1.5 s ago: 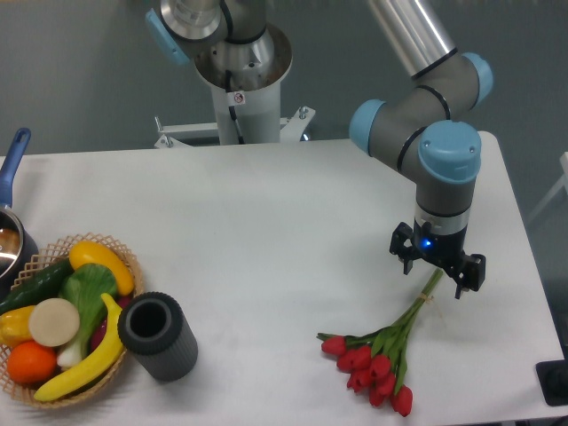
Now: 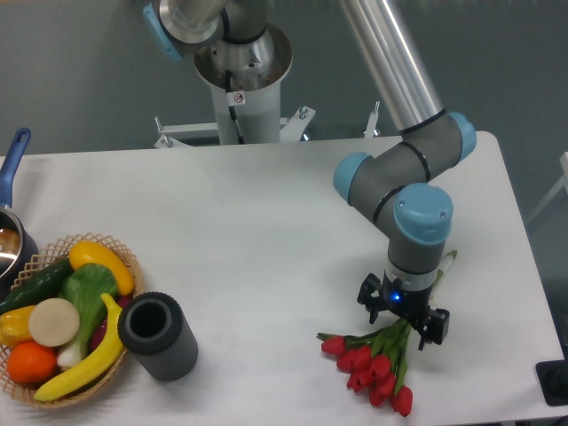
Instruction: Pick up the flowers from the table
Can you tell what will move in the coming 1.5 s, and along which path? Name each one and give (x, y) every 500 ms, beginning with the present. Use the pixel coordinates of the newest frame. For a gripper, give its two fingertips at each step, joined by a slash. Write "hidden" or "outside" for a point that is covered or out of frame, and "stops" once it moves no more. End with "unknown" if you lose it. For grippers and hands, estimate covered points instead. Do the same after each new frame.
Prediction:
bunch of red tulips: (390, 343) (393, 341) (400, 335) (406, 331)
black two-finger gripper: (372, 323)/(422, 349) (375, 324)/(417, 347) (390, 320)/(419, 334) (402, 317)/(420, 325)

